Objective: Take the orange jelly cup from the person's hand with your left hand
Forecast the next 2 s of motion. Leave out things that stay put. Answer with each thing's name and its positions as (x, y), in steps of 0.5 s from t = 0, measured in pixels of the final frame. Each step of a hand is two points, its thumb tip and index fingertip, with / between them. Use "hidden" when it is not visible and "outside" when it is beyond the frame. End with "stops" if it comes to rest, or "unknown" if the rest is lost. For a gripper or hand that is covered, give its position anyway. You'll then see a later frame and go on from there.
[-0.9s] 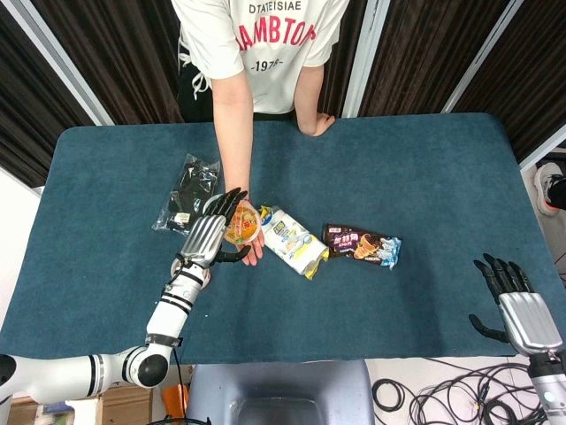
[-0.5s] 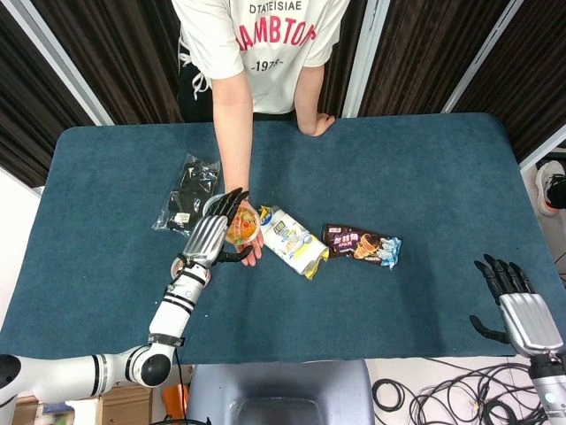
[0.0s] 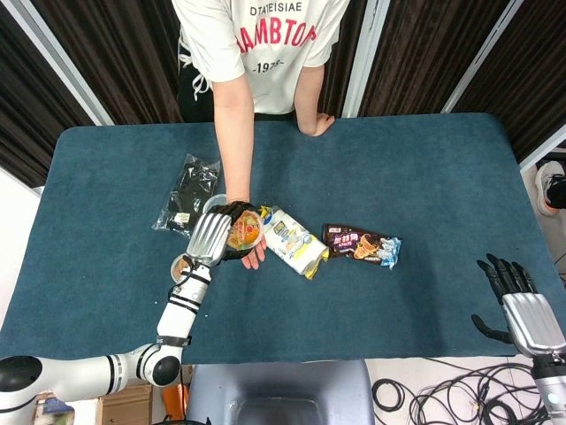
orange jelly cup: (244, 229) (235, 228) (146, 262) (101, 287) (115, 295)
left robot hand: (250, 251)/(260, 213) (243, 250)/(249, 205) (159, 279)/(156, 239) (116, 303)/(107, 262) (127, 313)/(118, 265)

